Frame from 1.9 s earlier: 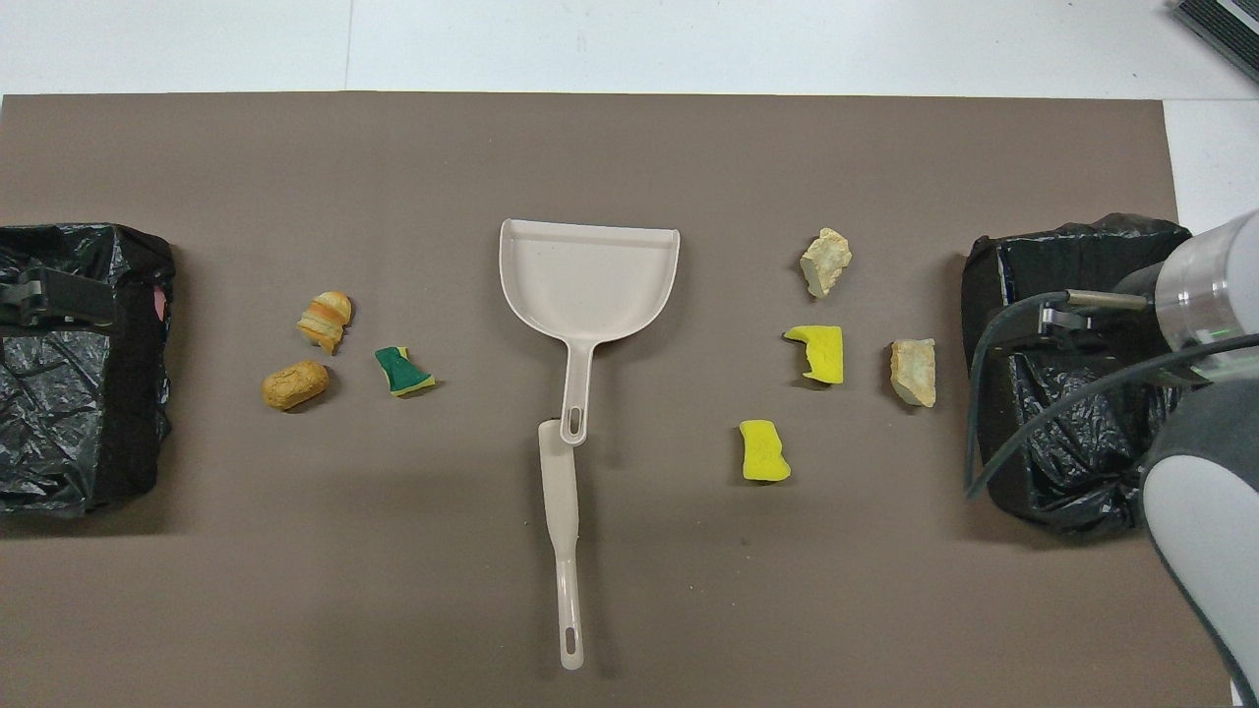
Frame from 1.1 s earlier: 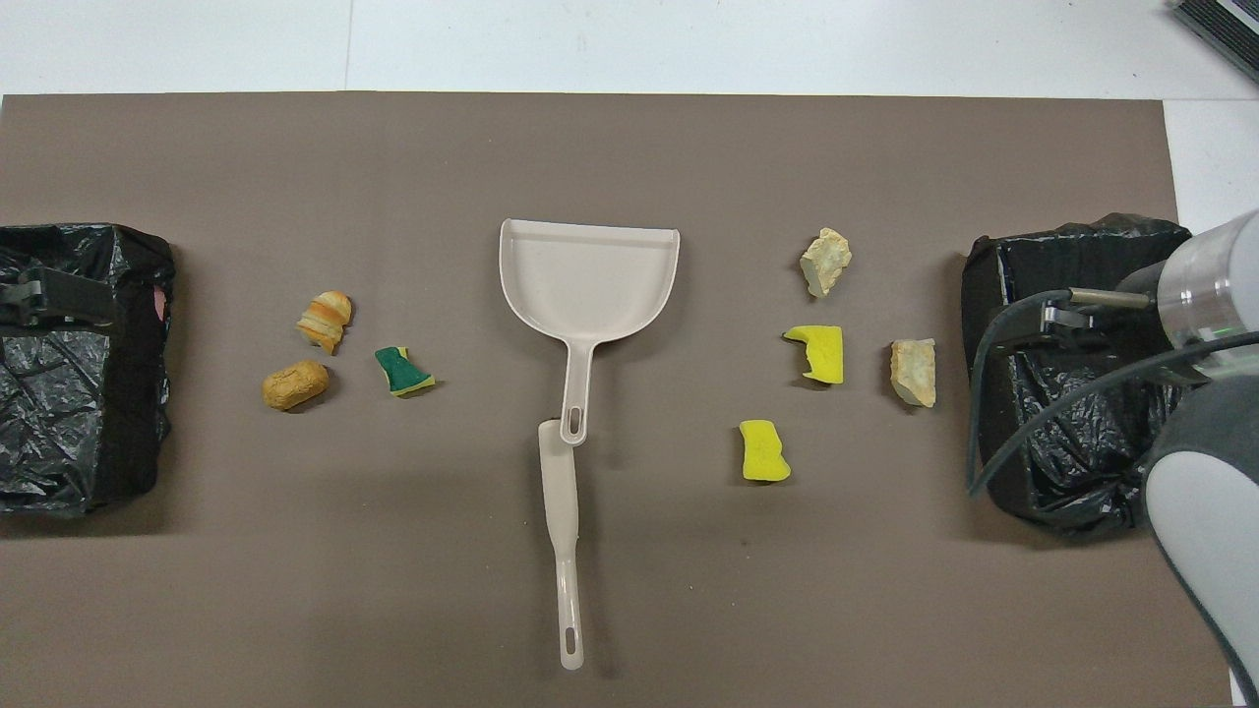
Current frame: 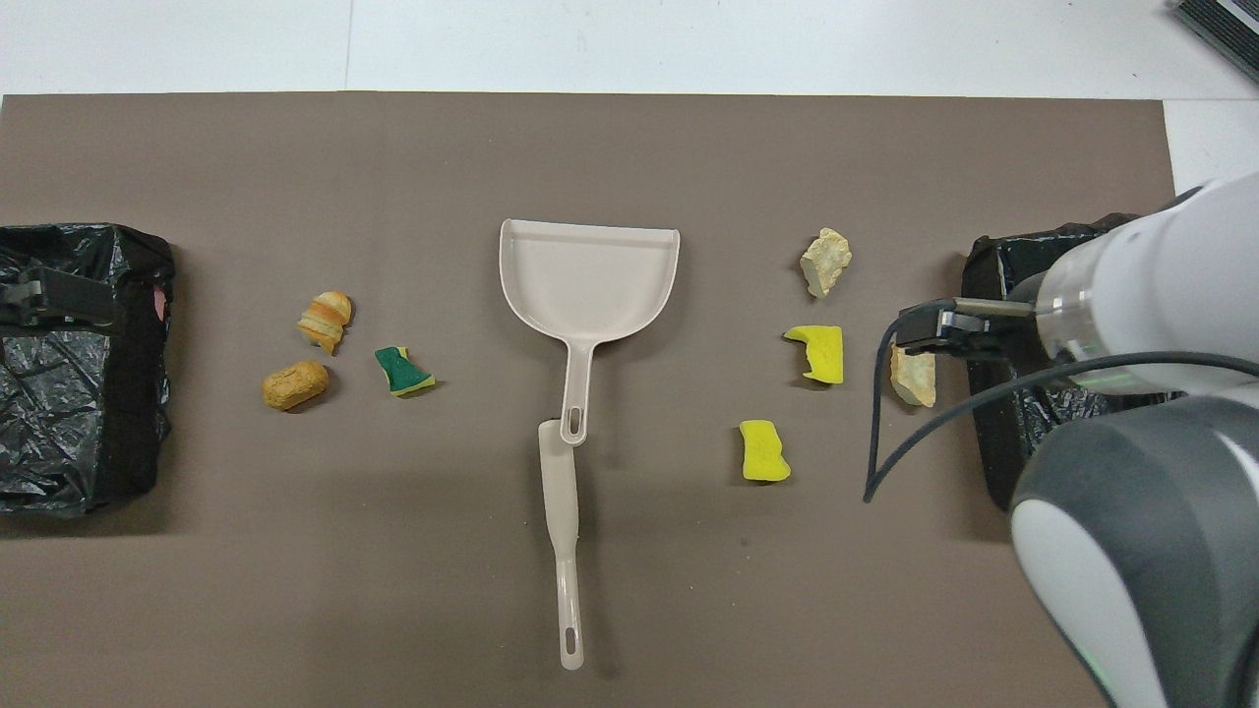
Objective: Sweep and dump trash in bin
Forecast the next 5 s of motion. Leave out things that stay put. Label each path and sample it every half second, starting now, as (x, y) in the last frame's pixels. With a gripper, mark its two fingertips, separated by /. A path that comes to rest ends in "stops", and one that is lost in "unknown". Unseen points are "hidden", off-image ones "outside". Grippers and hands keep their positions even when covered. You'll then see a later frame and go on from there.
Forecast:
beige dustpan: (588, 301) (588, 301) (588, 301) (588, 301) (589, 300) (601, 293) (607, 257) (600, 252) (609, 259) (618, 276) (627, 292)
robot's left gripper: (107, 324)/outside (107, 324)/outside (107, 324)/outside (107, 324)/outside (107, 324)/outside (107, 324)/outside (107, 324)/outside (107, 324)/outside (107, 324)/outside (111, 325)/outside (346, 441)/(246, 451)
robot's right gripper: (1021, 359)/(916, 343) (820, 367)/(727, 352) (684, 381)/(600, 370) (623, 391)/(550, 379) (611, 390)/(559, 381) (601, 378)/(576, 373) (635, 331)/(609, 334) (678, 301)/(658, 318) (707, 282)/(696, 305) (718, 266)/(716, 292) (727, 257)/(730, 283)

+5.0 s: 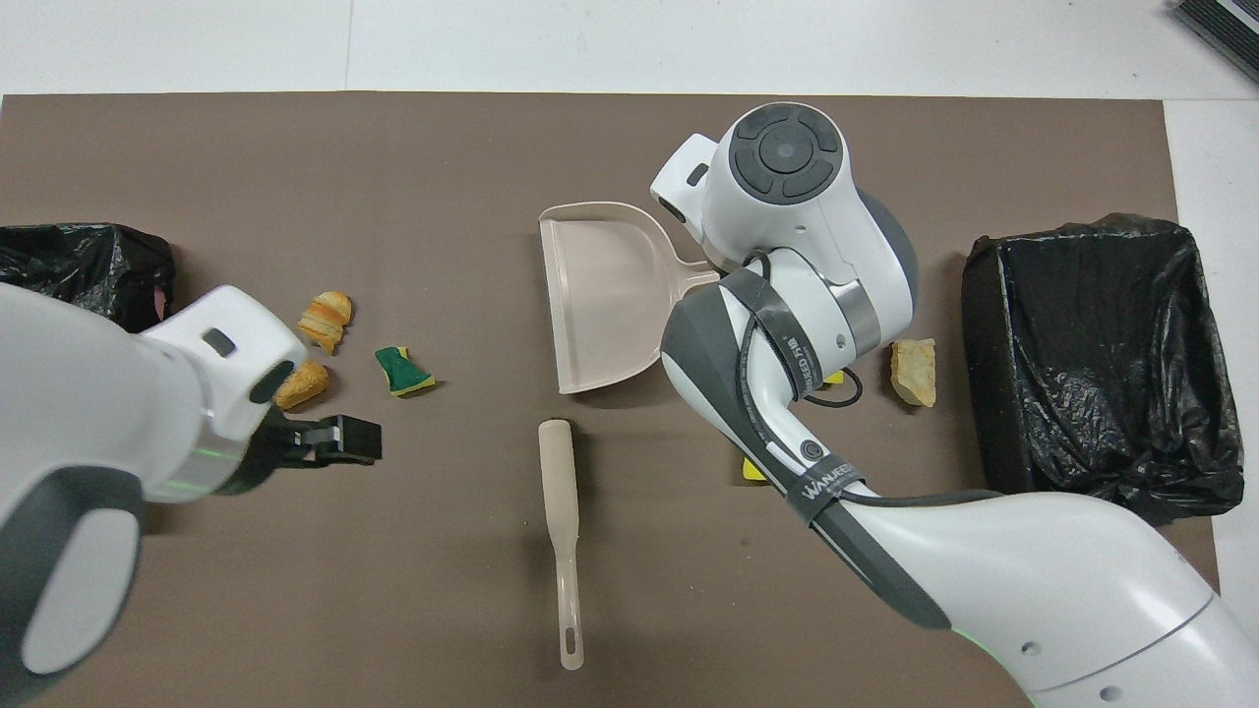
beige dustpan: (626, 291) (632, 289) (639, 287) (630, 297) (624, 305) (622, 305) (607, 303) (565, 323) (562, 323) (559, 319) (557, 310)
beige hand brush: (563, 539) (563, 539) (563, 539) (564, 539) (553, 535) (388, 471) (225, 438) (172, 427) (237, 424) (323, 416) (425, 403)
striped croissant piece: (327, 319) (327, 319) (327, 319) (327, 319) (327, 319) (327, 319) (327, 319) (327, 319) (336, 316) (362, 307) (417, 280)
brown oval bread piece: (295, 384) (295, 384) (295, 384) (295, 384) (295, 384) (295, 384) (295, 384) (295, 384) (315, 379) (369, 365) (461, 339)
green and yellow sponge piece: (403, 372) (403, 372) (403, 372) (403, 372) (403, 372) (403, 372) (403, 372) (403, 372) (406, 370) (413, 366) (524, 341)
robot's left gripper: (368, 454)/(271, 465) (566, 560)/(482, 565) (598, 565)/(523, 565) (600, 593)/(554, 590) (564, 589)/(543, 589) (407, 535)/(382, 538) (236, 501)/(212, 506) (185, 487)/(163, 494) (251, 479)/(230, 484) (339, 469)/(318, 474) (448, 456)/(428, 461)
robot's right gripper: (725, 256)/(728, 282) (735, 246)/(740, 271) (739, 245)/(744, 270) (730, 250)/(736, 275) (718, 257)/(724, 282) (717, 257)/(723, 282) (704, 263)/(708, 289) (656, 299)/(657, 325) (655, 302)/(654, 327) (652, 299)/(651, 324) (647, 291)/(645, 317)

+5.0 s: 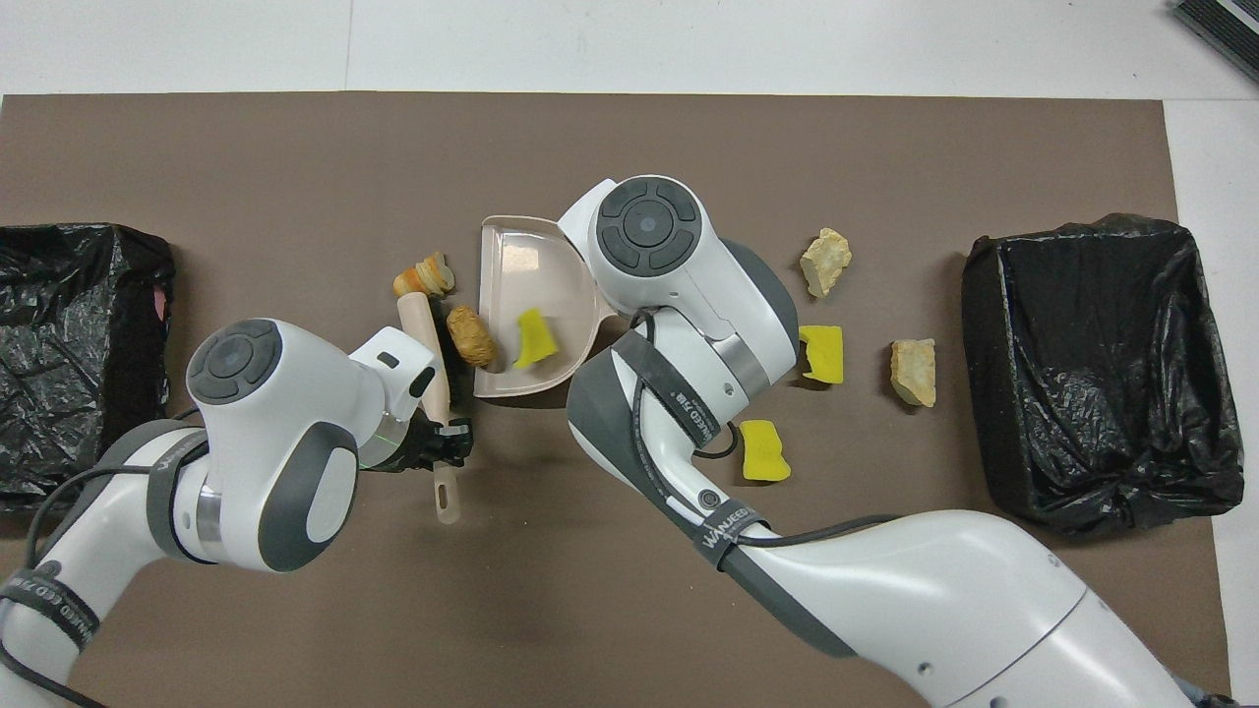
beige dustpan: (557, 309) (557, 309) (553, 310) (549, 314) (549, 315) (547, 302) (544, 285) (605, 268) (735, 247) (906, 256) (1065, 302)
beige hand brush: (435, 401) (448, 388) (387, 353) (414, 359) (469, 378) (459, 370) (423, 429) (449, 509) (493, 531) (508, 535) (510, 532)
striped croissant piece: (423, 277) (425, 277) (436, 278) (457, 279) (517, 295) (531, 294) (531, 279) (592, 263) (719, 245) (877, 254) (1039, 300)
brown oval bread piece: (470, 336) (497, 338) (497, 339) (494, 340) (521, 355) (527, 350) (528, 334) (587, 319) (719, 303) (879, 319) (1037, 367)
green and yellow sponge piece: (535, 338) (549, 305) (548, 306) (545, 310) (561, 317) (569, 301) (572, 284) (633, 267) (768, 244) (936, 250) (1097, 295)
robot's left gripper: (457, 455)/(437, 460) (468, 443)/(447, 448) (354, 409)/(332, 411) (410, 414)/(390, 413) (475, 436)/(455, 434) (471, 434)/(449, 433) (423, 488)/(398, 490) (487, 593)/(463, 596) (525, 600)/(503, 602) (523, 592)/(501, 594) (526, 574)/(485, 578)
robot's right gripper: (647, 291)/(646, 317) (647, 291)/(646, 316) (645, 301)/(642, 325) (646, 305)/(643, 330) (645, 305)/(642, 329) (643, 295)/(640, 320) (641, 285)/(637, 309) (682, 260)/(678, 286) (849, 227)/(848, 255) (1049, 233)/(1050, 263) outside

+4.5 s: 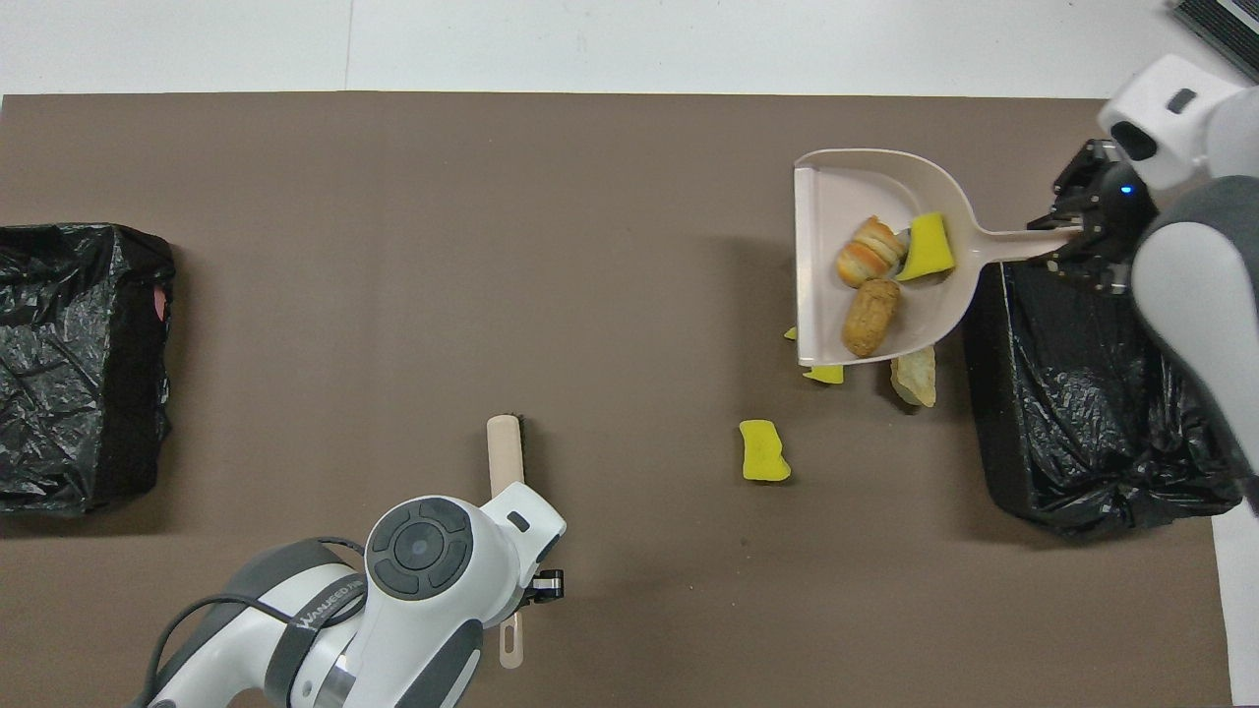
beige dustpan: (897, 254) (1056, 299) (1215, 345) (1221, 338) (1199, 325) (1176, 315) hidden hidden (1101, 273) (931, 217) (766, 174)
striped croissant piece: (868, 252) (1029, 298) (1191, 343) (1154, 346) (1121, 335) (1060, 324) (1064, 321) (1064, 321) (1064, 321) hidden (1064, 321)
brown oval bread piece: (869, 317) (1027, 364) (1185, 412) (1180, 400) (1114, 397) (1092, 399) hidden hidden hidden hidden (1094, 399)
green and yellow sponge piece: (926, 248) (1087, 293) (1248, 337) (1221, 335) (1179, 325) (1141, 320) (1117, 336) (1117, 336) hidden hidden (1117, 336)
robot's left gripper: (523, 592)/(502, 594) (526, 577)/(489, 581) (475, 490)/(402, 505) (278, 452)/(204, 459) (170, 425)/(78, 425) (49, 421)/outside (32, 411)/outside (44, 400)/outside (53, 401)/outside (38, 403)/outside (41, 403)/outside
robot's right gripper: (1034, 230)/(1035, 260) outside outside outside outside outside outside outside (1245, 266)/(1233, 303) (1007, 240)/(982, 266) (803, 214)/(776, 226)

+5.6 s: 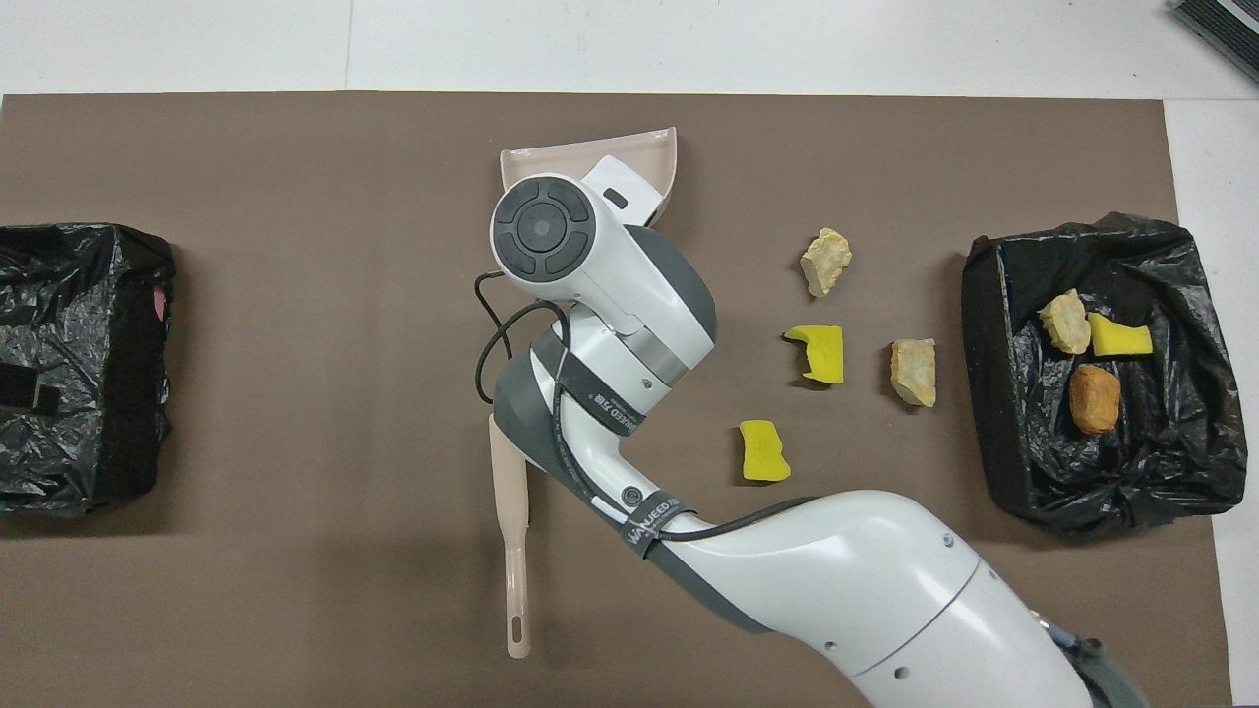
beige dustpan: (596, 216) (531, 250) (520, 259) stops
beige hand brush: (511, 529) (511, 529) (511, 529) (511, 529) (511, 529) (511, 529) (511, 529) (511, 529) (511, 529) (505, 530) (577, 519)
robot's left gripper: (40, 403)/outside (40, 403)/outside (40, 403)/outside (40, 403)/outside (40, 403)/outside (40, 403)/outside (40, 403)/outside (40, 403)/outside (74, 404)/outside (110, 391)/outside (200, 325)/(91, 332)
robot's right gripper: (608, 272)/(582, 275) (539, 313)/(513, 315) (539, 321)/(512, 322) (550, 323)/(497, 322) (596, 420)/(511, 423) (607, 539)/(527, 548) (581, 578)/(510, 591) (567, 577)/(503, 590) (549, 593)/(492, 608) (533, 593)/(511, 599) (581, 590)/(558, 593)

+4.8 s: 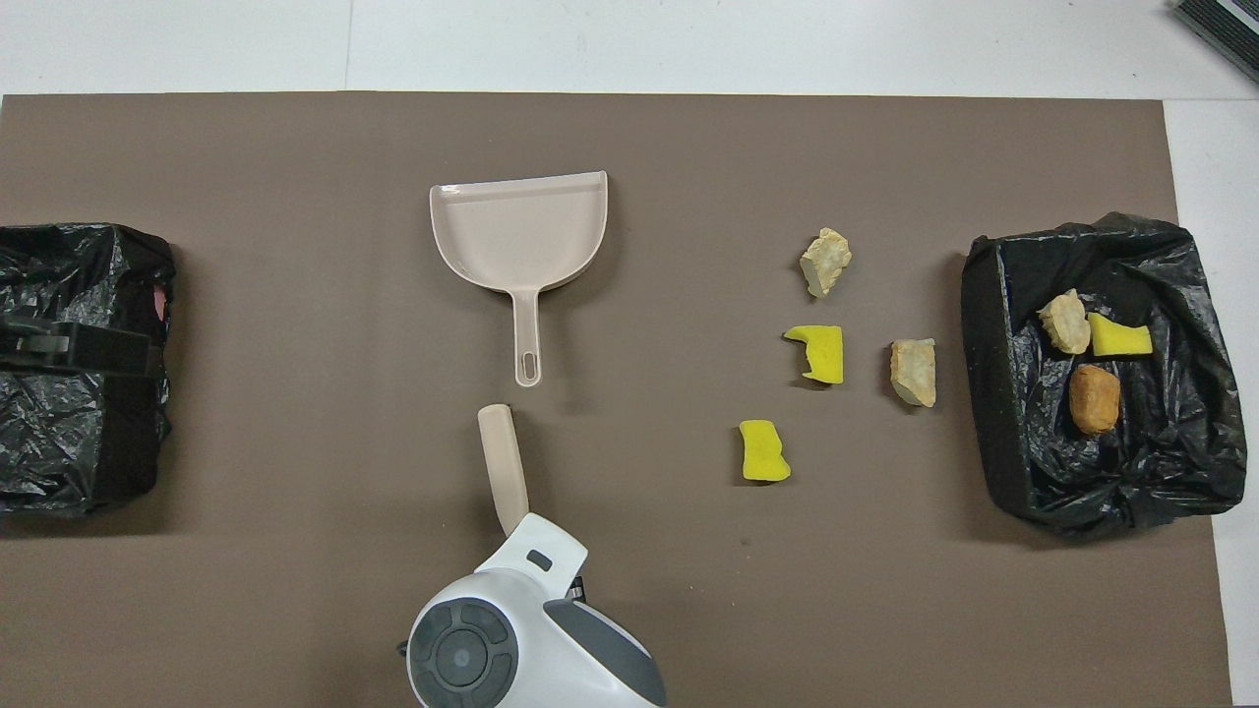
beige dustpan: (521, 258) (521, 258) (521, 258) (521, 258) (521, 258) (521, 258) (527, 263) (534, 270) (516, 323) (503, 416) (519, 462)
beige hand brush: (513, 525) (646, 513) (809, 459) (896, 439) (931, 426) (911, 413) (876, 391) (840, 369) (830, 362) (803, 365) (803, 346)
yellow L-shaped sponge piece: (818, 352) (818, 352) (818, 352) (818, 352) (818, 352) (818, 352) (803, 349) (783, 345) (778, 344) (756, 342) (738, 344)
pale blocky bread chunk: (913, 372) (913, 372) (913, 372) (913, 372) (916, 371) (904, 362) (866, 343) (825, 323) (814, 316) (809, 313) hidden
robot's left gripper: (144, 362)/(28, 357) (299, 294)/(199, 309) (453, 282)/(371, 300) (547, 323)/(473, 334) (556, 345)/(483, 346) (557, 350)/(487, 348) (527, 343)/(502, 341) (504, 365)/(479, 357) (423, 413)/(404, 393) (385, 489)/(372, 463) (395, 523)/(386, 496)
robot's right gripper: (540, 591)/(518, 596) (657, 588)/(632, 589) (810, 532)/(784, 528) (915, 496)/(889, 492) (950, 494)/(926, 492) (922, 473)/(899, 472) (858, 449)/(835, 448) (844, 429)/(821, 429) (841, 423)/(818, 422) (805, 427)/(783, 426) (823, 402)/(799, 403)

